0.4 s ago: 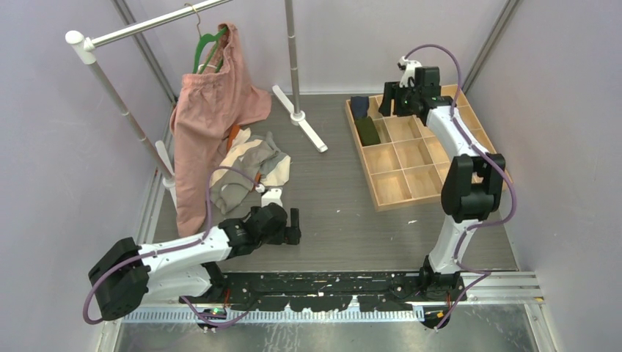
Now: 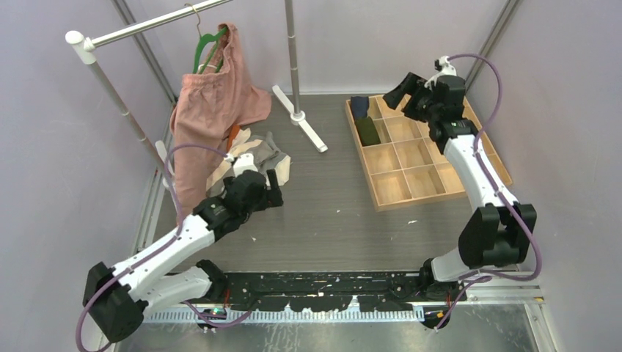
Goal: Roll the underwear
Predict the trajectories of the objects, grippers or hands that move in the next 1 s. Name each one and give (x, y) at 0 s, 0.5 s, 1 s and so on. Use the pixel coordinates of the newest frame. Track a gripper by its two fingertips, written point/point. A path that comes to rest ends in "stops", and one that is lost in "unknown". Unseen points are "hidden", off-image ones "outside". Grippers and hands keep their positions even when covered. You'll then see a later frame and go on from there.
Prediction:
robot's left gripper: (251, 197)/(280, 192) (217, 197)/(249, 191) (211, 201)/(243, 194)
robot's right gripper: (385, 97)/(405, 106) (391, 151)/(413, 164) (405, 163)/(430, 175)

